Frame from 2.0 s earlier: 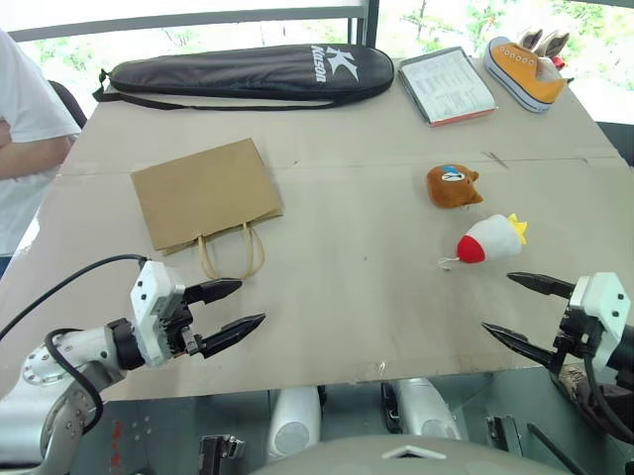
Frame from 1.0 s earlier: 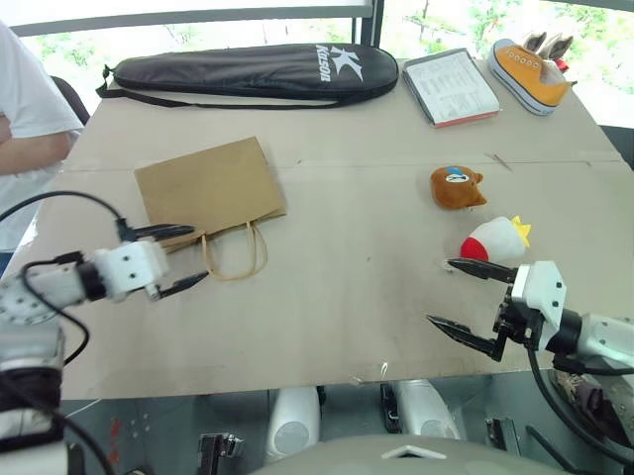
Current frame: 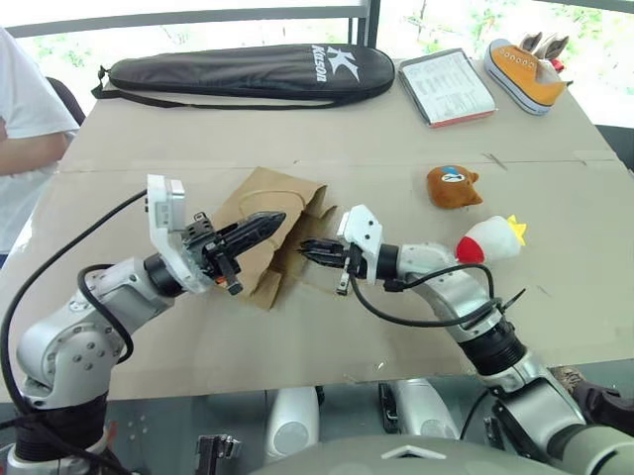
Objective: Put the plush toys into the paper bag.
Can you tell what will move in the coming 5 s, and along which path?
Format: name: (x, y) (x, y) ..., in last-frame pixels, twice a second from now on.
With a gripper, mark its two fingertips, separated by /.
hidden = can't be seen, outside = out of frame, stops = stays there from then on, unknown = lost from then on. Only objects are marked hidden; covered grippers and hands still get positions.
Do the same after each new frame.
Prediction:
white and red plush toy: (491, 238) (491, 238) (491, 238) (491, 238) (485, 238) (438, 177) (383, 199) (329, 220) (285, 237) (281, 237) hidden
brown bear plush toy: (453, 186) (453, 186) (453, 186) (453, 186) (453, 186) (453, 186) (451, 186) (450, 185) (447, 185) (394, 186) (305, 240)
left gripper: (283, 213)/(285, 216) (265, 194)/(267, 197) (246, 174)/(249, 177) (287, 183)/(290, 186) (306, 181)/(308, 184) (300, 179)/(302, 182) (297, 183)/(299, 186) stops
right gripper: (300, 243)/(298, 251) (262, 264)/(260, 271) (298, 242)/(296, 248) (438, 152)/(402, 194) (487, 232)/(475, 253) (444, 176)/(436, 190) (444, 167)/(431, 184) (444, 158)/(425, 178) (445, 170)/(437, 181) (393, 174)/(387, 182) (298, 225)/(295, 237)

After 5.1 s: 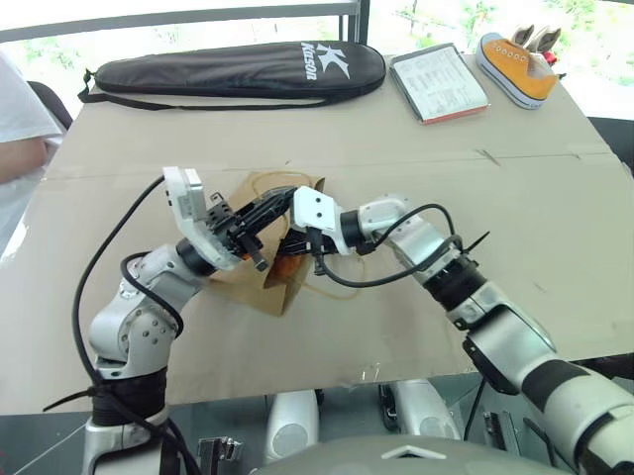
brown paper bag: (267, 242) (267, 233) (266, 234) (258, 228) (250, 230) (246, 230) (249, 223) (264, 210) (304, 185) (307, 187) (303, 183)
white and red plush toy: hidden (271, 232) (269, 230) (263, 221) (258, 220) (253, 219) (255, 211) (268, 200) (313, 189) (323, 181) (321, 179)
brown bear plush toy: (285, 253) (283, 248) (283, 246) (277, 238) (274, 237) (272, 235) (266, 224) (270, 210) (310, 193) (315, 191) (308, 186)
left gripper: (296, 187)/(299, 190) (292, 192)/(295, 195) (287, 186)/(289, 189) (266, 161)/(268, 164) (255, 160)/(258, 163) (244, 155)/(248, 158) (222, 143)/(226, 147) (211, 130)/(216, 135) (245, 125)/(249, 131) (255, 145)/(265, 155) (251, 202)/(276, 223)
right gripper: (277, 237)/(274, 250) (295, 221)/(285, 261) (359, 229)/(344, 264) (360, 241)/(340, 257) (355, 250)/(350, 257) (353, 241)/(349, 244) (351, 201)/(347, 204) (354, 159)/(351, 162) (373, 143)/(367, 152) (394, 171)/(382, 191) (351, 216)/(349, 223)

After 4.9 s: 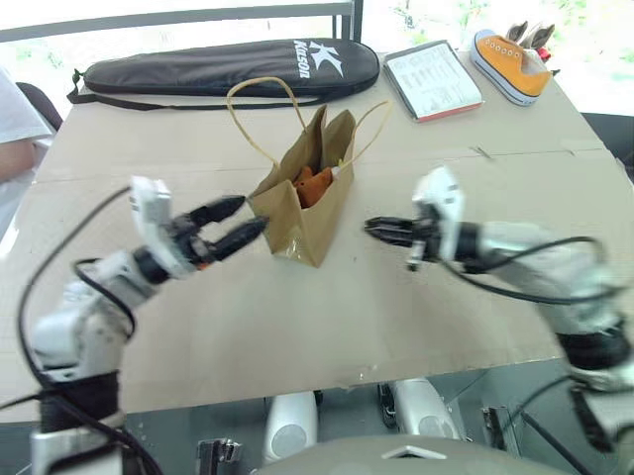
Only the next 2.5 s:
brown paper bag: (304, 186) (301, 172) (310, 170) (335, 178) (348, 198) (344, 200)
brown bear plush toy: (311, 189) (302, 175) (302, 168) hidden hidden hidden
left gripper: (247, 198)/(268, 219) (263, 203)/(300, 217) (275, 190)/(309, 193) (294, 183)/(303, 187) (304, 196)/(309, 200) (254, 204)/(267, 227)
right gripper: (366, 222)/(364, 229) (317, 211)/(315, 218) (335, 219)/(331, 232) (395, 220)/(384, 245) (490, 230)/(463, 280) (513, 223)/(484, 274)

